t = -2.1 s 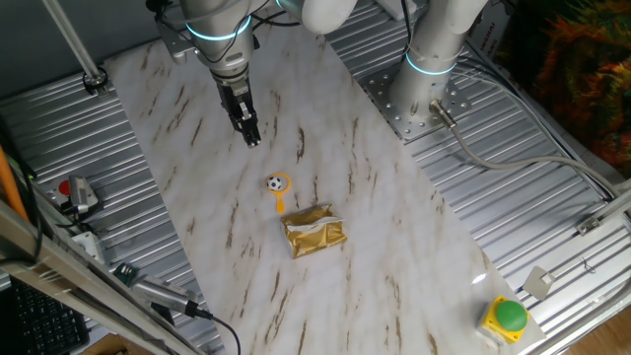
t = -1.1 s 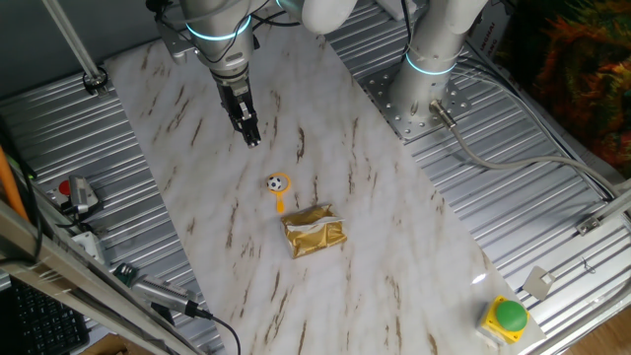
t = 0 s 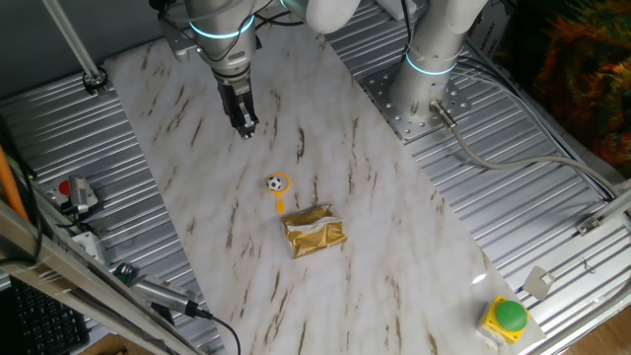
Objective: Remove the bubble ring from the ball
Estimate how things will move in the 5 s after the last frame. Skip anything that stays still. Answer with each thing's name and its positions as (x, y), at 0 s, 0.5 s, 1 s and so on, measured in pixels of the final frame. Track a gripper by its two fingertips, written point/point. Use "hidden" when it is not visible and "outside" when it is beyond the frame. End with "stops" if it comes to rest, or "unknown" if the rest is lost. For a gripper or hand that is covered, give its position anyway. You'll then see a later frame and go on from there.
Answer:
gripper: (246, 138)/(241, 128) (244, 133)/(244, 133) (244, 132)/(244, 132) (244, 132)/(244, 132) (248, 139)/(248, 139) (267, 159)/(267, 159) (278, 167)/(278, 167) (283, 171)/(283, 171) (283, 180)/(283, 180) (282, 192)/(282, 192) (284, 194)/(284, 194)

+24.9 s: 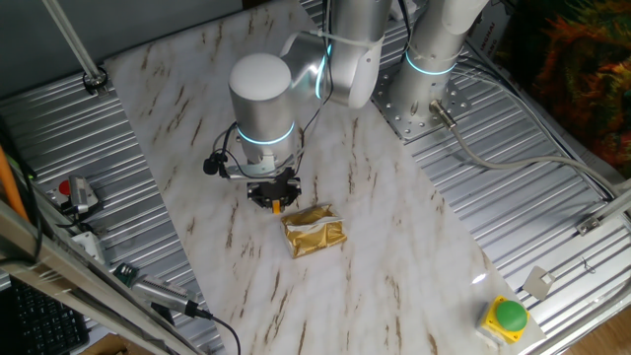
orange bubble ring: (275, 192) (275, 192) (274, 192) (273, 193) (274, 192) (274, 191) (274, 190) (270, 183) (262, 167) (247, 153) (253, 155)
gripper: (280, 211)/(275, 211) (280, 211)/(275, 212) (279, 211)/(274, 212) (279, 211)/(274, 212) (280, 210)/(274, 211) (280, 209)/(275, 210) (280, 208)/(274, 209) (274, 196)/(268, 197) (263, 181)/(258, 181) (251, 168)/(245, 167) (250, 163)/(244, 162)

